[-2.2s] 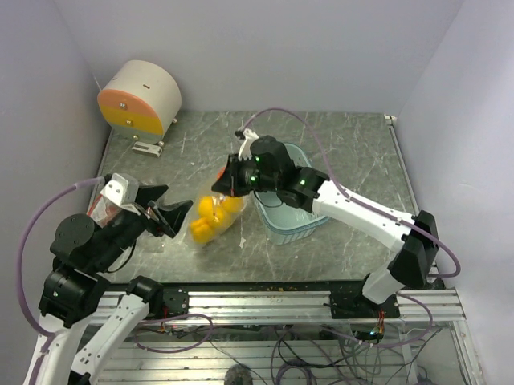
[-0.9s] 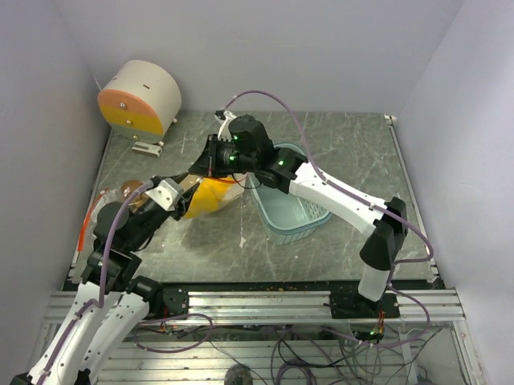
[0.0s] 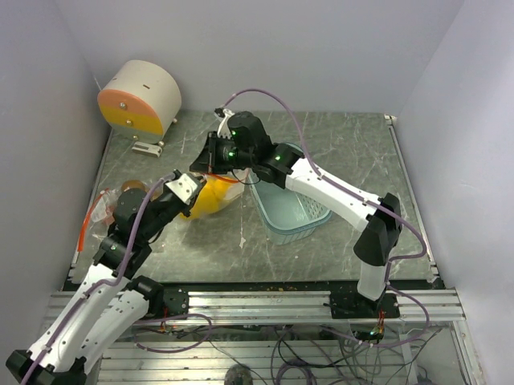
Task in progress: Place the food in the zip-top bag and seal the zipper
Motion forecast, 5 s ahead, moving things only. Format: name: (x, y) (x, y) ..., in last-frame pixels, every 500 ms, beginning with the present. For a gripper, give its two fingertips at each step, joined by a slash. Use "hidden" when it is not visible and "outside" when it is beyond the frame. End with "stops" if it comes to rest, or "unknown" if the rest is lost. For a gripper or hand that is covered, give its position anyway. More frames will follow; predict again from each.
clear zip-top bag with yellow fruit: (214, 195) (214, 196) (214, 198) (215, 191) (214, 192) (214, 191) (215, 189) (217, 204) (216, 206) (214, 204) (215, 211)
robot's left gripper: (204, 178)/(206, 181) (200, 182)/(200, 182) (188, 188)/(188, 188) (186, 181)/(190, 183) (168, 181)/(190, 195) (182, 195)/(195, 205) (182, 195)/(197, 207) (182, 193)/(201, 209) (198, 195)/(199, 195) (196, 198)/(196, 198) (198, 205)/(198, 205)
robot's right gripper: (190, 169)/(191, 169) (197, 173)/(198, 173) (196, 179)/(211, 174) (222, 195)/(233, 169) (209, 208)/(212, 182) (204, 204)/(204, 199) (202, 198)/(202, 197) (206, 194)/(206, 193) (207, 199)/(207, 198) (220, 204)/(217, 177) (208, 205)/(202, 187)

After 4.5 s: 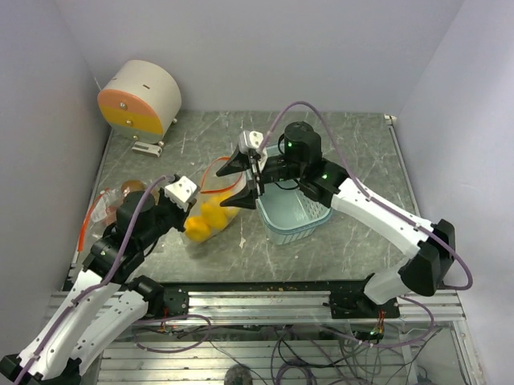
clear zip-top bag with yellow fruit: (214, 204) (215, 212) (216, 215) (216, 216) (215, 216) (217, 217) (220, 219) (219, 226) (218, 233) stops
robot's left gripper: (196, 200)/(196, 200) (198, 206)/(198, 206) (197, 207)/(197, 207) (196, 208)/(196, 208) (195, 208)/(195, 208) (184, 202)/(184, 202) (192, 197)/(202, 207) (204, 198)/(209, 205) (208, 204)/(211, 209) (212, 212)/(212, 213) (214, 211)/(214, 211)
robot's right gripper: (220, 203)/(216, 175) (207, 205)/(201, 187) (200, 203)/(194, 190) (197, 207)/(191, 195) (194, 202)/(193, 200) (205, 191)/(205, 189) (201, 197)/(200, 195) (204, 201)/(203, 199) stops

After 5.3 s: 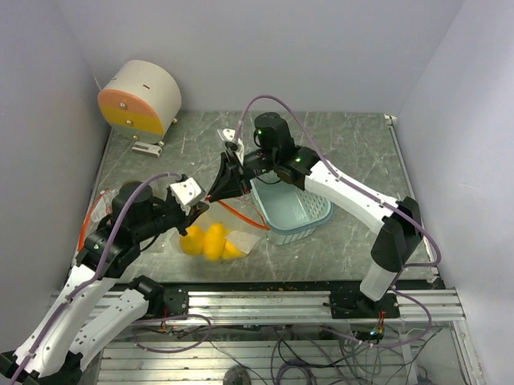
clear zip-top bag with yellow fruit: (218, 230) (206, 230) (207, 225) (207, 224) (210, 227) (213, 229) (212, 227) (204, 223) (186, 217) (179, 210) (201, 185)
robot's left gripper: (209, 206)/(209, 206) (200, 202)/(200, 202) (203, 200)/(203, 200) (204, 200)/(204, 200) (204, 199)/(208, 202) (221, 207)/(221, 207) (215, 204)/(215, 204) (194, 196)/(194, 196) (165, 188)/(165, 188) (166, 181)/(166, 181) (179, 156)/(185, 157)
robot's right gripper: (209, 199)/(208, 197) (211, 203)/(210, 201) (209, 194)/(208, 186) (208, 194)/(207, 187) (210, 195)/(210, 193) (216, 202)/(215, 200) (219, 198)/(219, 196) (224, 192)/(224, 191) (227, 189)/(227, 188) (230, 185)/(242, 166) (248, 156)/(273, 145)

